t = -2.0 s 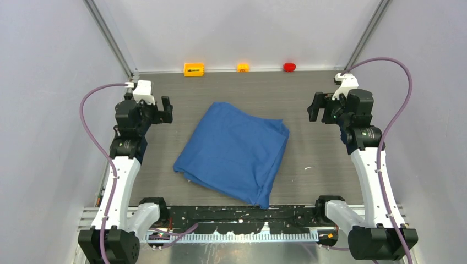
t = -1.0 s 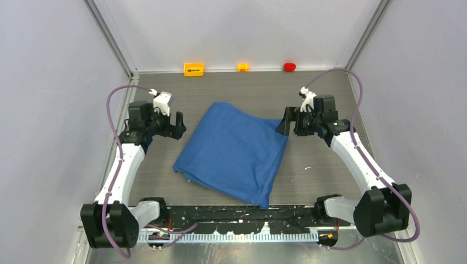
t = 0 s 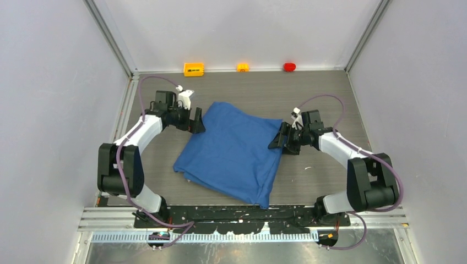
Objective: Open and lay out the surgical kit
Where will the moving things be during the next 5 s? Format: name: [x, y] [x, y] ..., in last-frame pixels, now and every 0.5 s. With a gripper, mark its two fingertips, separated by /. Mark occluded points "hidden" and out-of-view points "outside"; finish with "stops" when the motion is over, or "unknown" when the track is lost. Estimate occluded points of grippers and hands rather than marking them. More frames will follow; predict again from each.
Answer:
blue surgical drape: [233, 153] [230, 149] [239, 117] [243, 102] [244, 101] [244, 101] [244, 101] [244, 101] [237, 101] [213, 102] [207, 102]
robot's left gripper: [190, 125]/[205, 129] [199, 130]/[203, 130] [207, 106]/[212, 104] [210, 94]/[215, 92] [204, 94]/[219, 92] [250, 105]/[258, 122] [267, 119]/[270, 132] [267, 124]/[267, 124] [169, 86]/[169, 86] [109, 146]/[131, 138] [118, 125]/[138, 117]
robot's right gripper: [269, 147]/[279, 152] [270, 140]/[275, 142] [274, 106]/[280, 108] [274, 87]/[279, 89] [274, 84]/[289, 87] [302, 92]/[318, 95] [304, 111]/[319, 115] [304, 113]/[318, 117] [302, 111]/[317, 114] [276, 115]/[290, 111] [222, 132]/[229, 117]

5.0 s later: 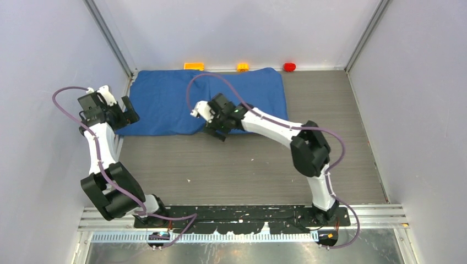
blue surgical drape: [207, 102] [207, 102] [207, 102] [207, 102] [207, 102] [207, 102] [207, 102] [224, 102] [248, 104] stops
robot's left gripper: [119, 125]/[139, 117] [121, 122]/[140, 114] [123, 122]/[142, 114] [123, 122]/[142, 113] [123, 122]/[142, 114] [123, 121]/[142, 113] [126, 117]/[144, 109] [131, 110]/[148, 102] [138, 112]/[155, 105] [158, 99]/[175, 96] [183, 80]/[196, 73]
robot's right gripper: [219, 135]/[226, 119] [222, 130]/[223, 128] [219, 130]/[223, 119] [212, 143]/[213, 127] [217, 130]/[217, 126] [218, 126]/[218, 126] [231, 96]/[231, 96] [289, 88]/[289, 88] [356, 117]/[377, 122] [309, 97]/[327, 97] [297, 91]/[312, 93]

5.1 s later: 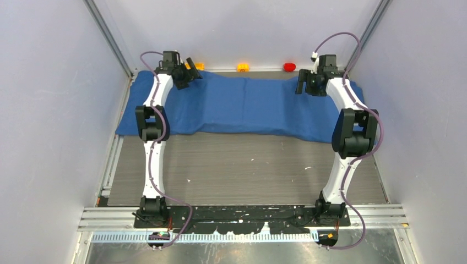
robot's left gripper: [189, 85]/[201, 77] [198, 86]/[201, 83] [198, 83]/[198, 82] [196, 83]/[197, 83] [194, 140]/[195, 141] [191, 114]/[201, 129] [213, 121]/[215, 135] [206, 141]/[206, 142] [203, 134]/[206, 142] [204, 119]/[212, 132] [207, 130]/[211, 135]
robot's right gripper: [296, 93]/[312, 95] [295, 96]/[310, 98] [295, 97]/[310, 98] [297, 92]/[313, 93] [289, 95]/[304, 92] [283, 97]/[297, 94] [285, 107]/[300, 103] [286, 105]/[301, 101] [285, 107]/[299, 102] stops

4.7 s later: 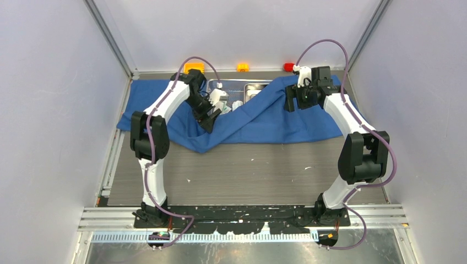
robot's left gripper: [206, 123]/[212, 132] [205, 135]/[210, 144] [200, 126]/[209, 140] [203, 138]/[209, 149] [214, 150]/[215, 151] [212, 166]/[212, 166] [211, 163]/[211, 164] [209, 161]/[209, 162] [208, 157]/[208, 158] stops
robot's right gripper: [285, 108]/[299, 104] [285, 109]/[299, 105] [284, 110]/[298, 106] [284, 110]/[298, 106] [282, 103]/[296, 100] [268, 94]/[281, 91] [262, 100]/[275, 93] [264, 106]/[271, 93] [261, 118]/[260, 105] [263, 119]/[259, 106] [261, 115]/[260, 113]

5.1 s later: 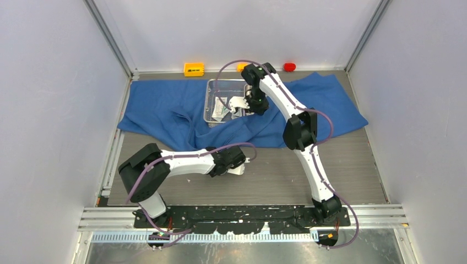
robot's left gripper: [207, 155]/[207, 156] [205, 150]/[205, 150] [205, 141]/[205, 142] [207, 138]/[207, 138] [204, 141]/[204, 141] [203, 141]/[203, 141] [202, 141]/[202, 142] [205, 156]/[205, 156] [194, 176]/[194, 179] [176, 143]/[185, 160] [183, 128]/[197, 136]
robot's right gripper: [261, 114]/[261, 114] [267, 108]/[267, 106] [257, 112]/[257, 101] [247, 120]/[246, 108] [237, 131]/[236, 121] [239, 132]/[237, 126] [245, 131]/[245, 131] [256, 152]/[256, 152] [251, 161]/[252, 158] [263, 134]/[269, 129] [263, 129]/[270, 125]

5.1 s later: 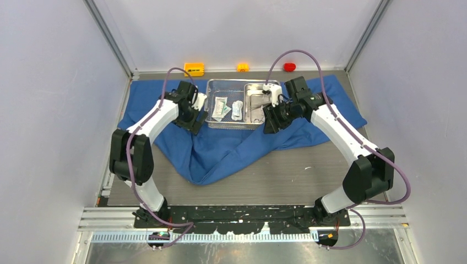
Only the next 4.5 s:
robot's left gripper: [181, 127]/[196, 134] [186, 130]/[191, 131] [187, 127]/[187, 127] [187, 125]/[188, 125] [186, 125]/[187, 125] [178, 131]/[178, 131] [174, 137]/[176, 138] [182, 134]/[195, 140] [189, 127]/[200, 133] [188, 125]/[198, 130]
robot's right gripper: [265, 132]/[271, 127] [271, 126]/[281, 120] [279, 108]/[295, 104] [294, 109]/[305, 108] [310, 121]/[310, 121] [329, 141]/[330, 141] [323, 124]/[335, 124] [316, 130]/[327, 130] [314, 132]/[325, 132] [313, 133]/[324, 133]

